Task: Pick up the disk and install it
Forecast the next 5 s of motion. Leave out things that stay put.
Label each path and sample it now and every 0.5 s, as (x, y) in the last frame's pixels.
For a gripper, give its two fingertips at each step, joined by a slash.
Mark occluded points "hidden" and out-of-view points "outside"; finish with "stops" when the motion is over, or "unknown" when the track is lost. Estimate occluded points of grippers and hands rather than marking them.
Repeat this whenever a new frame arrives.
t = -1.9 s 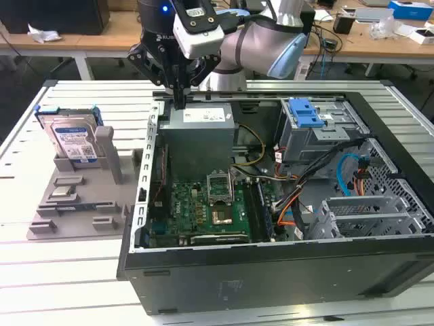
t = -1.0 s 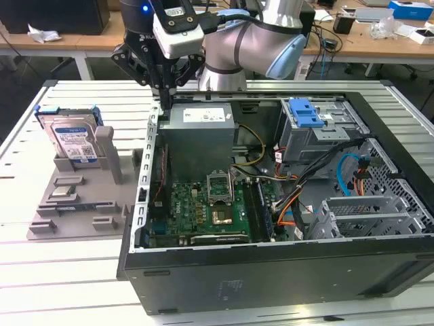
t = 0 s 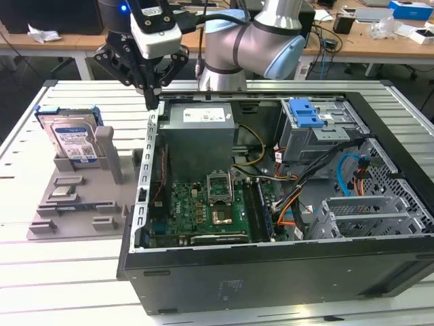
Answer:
black two-finger gripper: (150, 109)/(155, 109) (146, 109)/(151, 109) (141, 109)/(145, 109) (134, 109)/(139, 109) (130, 110)/(134, 109) (124, 110)/(129, 109) (117, 110)/(122, 109) (108, 110)/(113, 109) (98, 110)/(102, 109) (87, 110)/(92, 109) (77, 110)/(82, 109)

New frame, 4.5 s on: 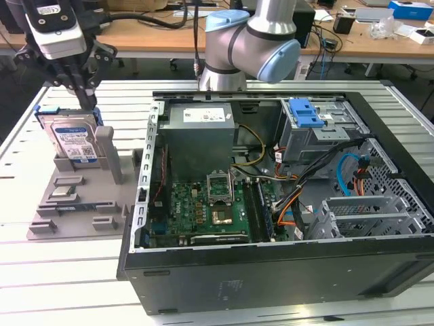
black two-finger gripper: (87, 110)/(92, 109) (77, 110)/(82, 109) (68, 110)/(73, 109) (58, 110)/(63, 109) (50, 110)/(54, 108) (43, 108)/(47, 107) (43, 105)/(47, 104) stops

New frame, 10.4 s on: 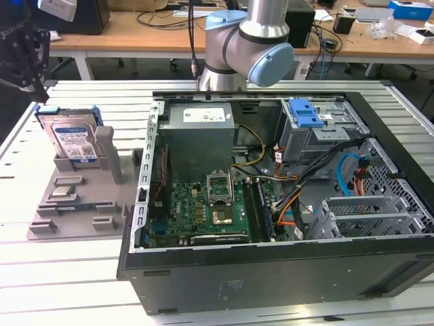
black two-finger gripper: (42, 103)/(45, 100) (41, 102)/(44, 100) (40, 102)/(43, 99) (40, 102)/(42, 99) (38, 104)/(43, 97) (36, 107)/(44, 93) (37, 105)/(46, 90) (40, 105)/(49, 90) (43, 106)/(51, 91) (47, 107)/(54, 92) (50, 111)/(57, 97)

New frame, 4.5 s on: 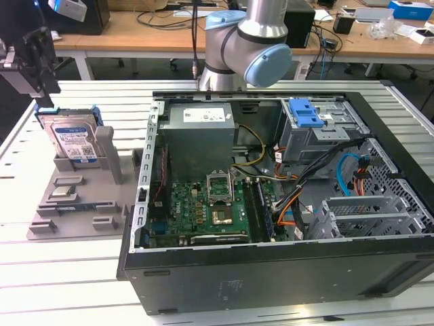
black two-finger gripper: (47, 107)/(54, 92) (50, 111)/(57, 97) (52, 116)/(59, 102) (55, 121)/(62, 107) (58, 125)/(64, 111) (59, 128)/(64, 115) (61, 130)/(65, 119) (62, 133)/(65, 123) stops

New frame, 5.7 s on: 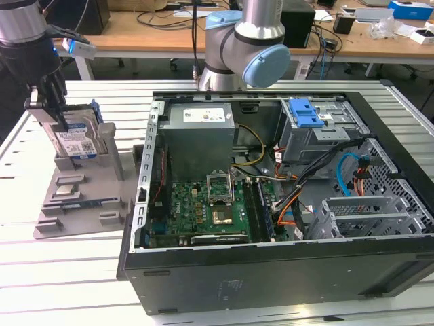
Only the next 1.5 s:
hard drive in blue caddy: (74, 133) (72, 128) (69, 122) (67, 116)
black two-finger gripper: (61, 131)/(64, 123) (59, 126)/(62, 118) (56, 120)/(59, 112) (53, 114)/(56, 106)

